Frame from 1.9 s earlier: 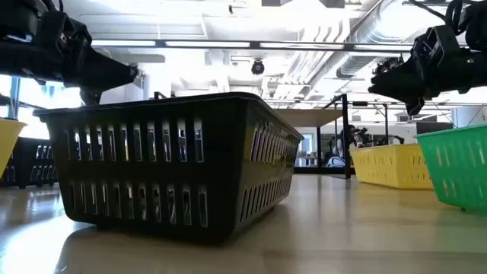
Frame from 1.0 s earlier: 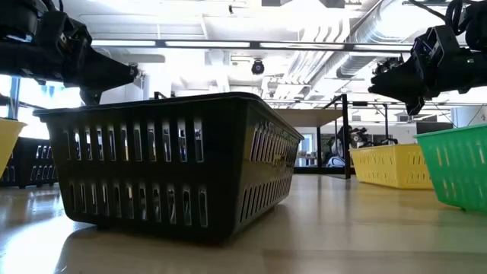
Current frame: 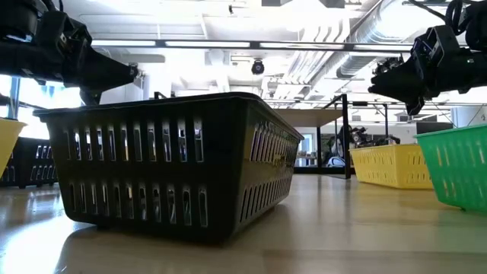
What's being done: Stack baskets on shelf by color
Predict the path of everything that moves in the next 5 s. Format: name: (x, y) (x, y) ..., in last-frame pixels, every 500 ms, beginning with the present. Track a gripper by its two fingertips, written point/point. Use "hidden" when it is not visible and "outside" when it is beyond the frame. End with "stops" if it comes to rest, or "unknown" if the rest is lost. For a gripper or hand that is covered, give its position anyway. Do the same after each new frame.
robot's left gripper: (136, 80)/(134, 73) (136, 79)/(134, 73) (136, 81)/(135, 72) (134, 46)/(130, 30) outside (97, 39)/(90, 23) (59, 68)/(44, 53) (32, 98)/(8, 87) (16, 129)/outside (17, 143)/outside (21, 157)/outside

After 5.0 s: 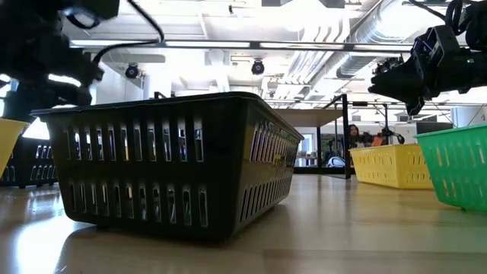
black slotted basket: (40, 162) (41, 157) (59, 88) (167, 29) (188, 42) (191, 67) (192, 83) (190, 87) (189, 91) stops
robot's left gripper: (21, 157)/outside (6, 160)/(5, 160) (44, 70)/(43, 69) (163, 13)/(162, 13) (185, 38)/(185, 38) (190, 64)/(190, 64) (184, 82)/(184, 82) (184, 83)/(184, 83) (185, 82)/(184, 83) (189, 77)/(187, 78) (207, 30)/(208, 27)

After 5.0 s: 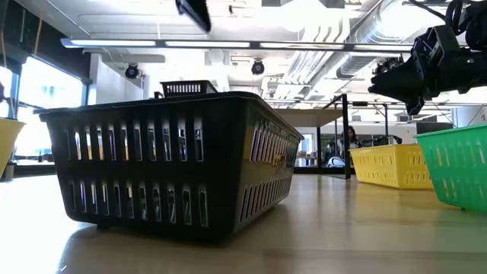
yellow slotted basket: (398, 166) (398, 166) (398, 166) (398, 166) (398, 166) (398, 166) (398, 166) (398, 166) (398, 166) (403, 156) (353, 86)
robot's left gripper: (207, 30)/(208, 27) outside outside outside outside outside outside outside outside outside outside
robot's right gripper: (370, 83)/(369, 90) (370, 82)/(369, 90) (369, 63)/(368, 73) (378, 24)/(376, 34) (395, 40)/(394, 51) (408, 41)/(406, 53) (421, 63)/(417, 74) (439, 99)/(430, 106) (446, 153)/(436, 154) (433, 156)/(432, 156) (362, 62)/(362, 62)

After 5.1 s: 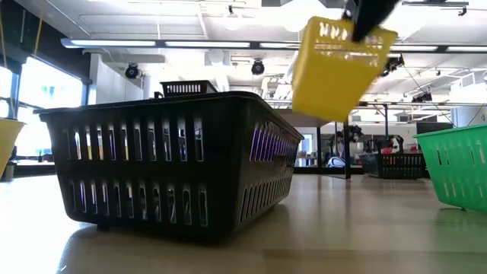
yellow slotted basket: (340, 68) (309, 40) (306, 76) (308, 92) (312, 95) stops
robot's left gripper: outside outside outside outside outside outside outside outside (199, 22)/(195, 10) (225, 79)/(222, 76) (238, 118)/(238, 119)
robot's right gripper: (353, 45)/(353, 45) (318, 34)/(318, 34) (312, 77)/(312, 77) (317, 90)/(317, 90) (320, 92)/(319, 92) (323, 77)/(322, 76) (320, 47)/(321, 49) (322, 27)/(325, 29) (325, 27)/(328, 29) stops

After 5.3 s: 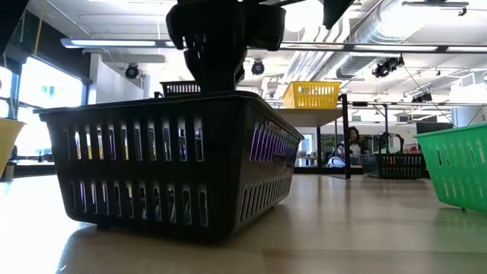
green slotted basket: hidden hidden (230, 154) (239, 98) (244, 43) (247, 42) (249, 70) (249, 83) (250, 90) stops
robot's left gripper: (235, 135)/(234, 136) (230, 156)/(231, 158) (222, 161)/(222, 161) (232, 91)/(232, 91) (226, 23)/(226, 23) (237, 34)/(238, 34) (241, 65)/(241, 65) (241, 79)/(241, 79) stops
robot's right gripper: (326, 26)/(328, 29) (326, 26)/(328, 29) (325, 26)/(329, 29) (325, 26)/(329, 29) (324, 27)/(329, 29) (324, 31)/(329, 32) (325, 36)/(331, 37) stops

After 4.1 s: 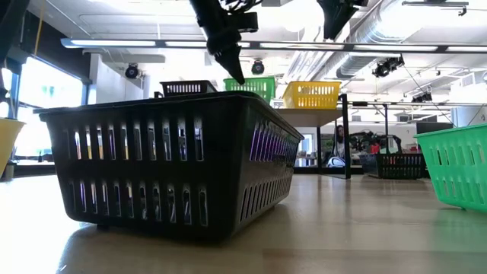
robot's left gripper: (240, 81)/(240, 82) (242, 79)/(243, 80) (233, 73)/(234, 73) (206, 45)/(205, 44) (154, 28)/(151, 24) (120, 72)/(114, 72) (116, 107)/(108, 110) (112, 124)/(104, 128) (110, 140)/(101, 145) (110, 152)/(103, 155) (101, 152)/(100, 152)

